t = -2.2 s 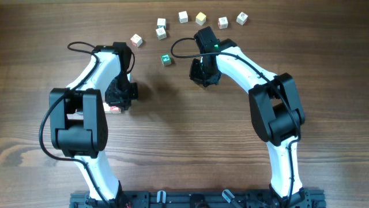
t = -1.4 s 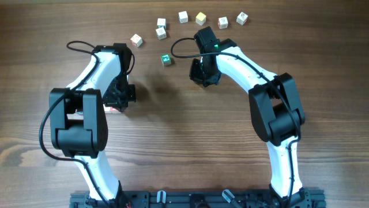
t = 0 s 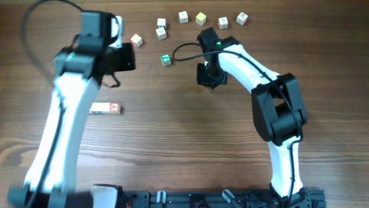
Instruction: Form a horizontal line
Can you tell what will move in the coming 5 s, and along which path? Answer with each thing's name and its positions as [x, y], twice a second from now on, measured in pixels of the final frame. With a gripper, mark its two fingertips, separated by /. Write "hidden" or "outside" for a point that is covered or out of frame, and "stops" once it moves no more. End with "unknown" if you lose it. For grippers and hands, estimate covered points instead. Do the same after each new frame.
robot's left gripper: [126, 56]/[126, 56] [107, 65]/[107, 65] [82, 101]/[118, 103] [82, 111]/[121, 113] stops
robot's right gripper: [207, 84]/[207, 84] [217, 46]/[238, 48] [248, 74]/[287, 76] [289, 97]/[329, 103] [285, 104]/[323, 113] [280, 129]/[316, 140] [277, 129]/[313, 139] [268, 105]/[306, 104] [262, 93]/[300, 82] [274, 108]/[319, 92] [262, 116]/[304, 101]

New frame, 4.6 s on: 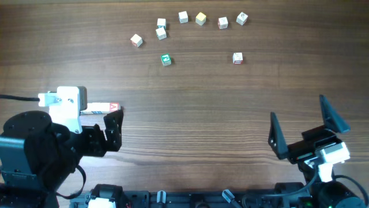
robot's left gripper: [82, 112]/[121, 113] [82, 112]/[121, 113] [82, 112]/[121, 113] [82, 112]/[121, 113] [82, 112]/[121, 113] [82, 112]/[121, 113] [83, 112]/[123, 114] [89, 132]/[124, 133] [103, 109]/[134, 113] [106, 107]/[136, 111] [107, 108]/[137, 113]
robot's right gripper: [272, 111]/[318, 94] [258, 115]/[297, 100] [249, 114]/[280, 101] [256, 111]/[288, 103] [260, 109]/[292, 103] stops

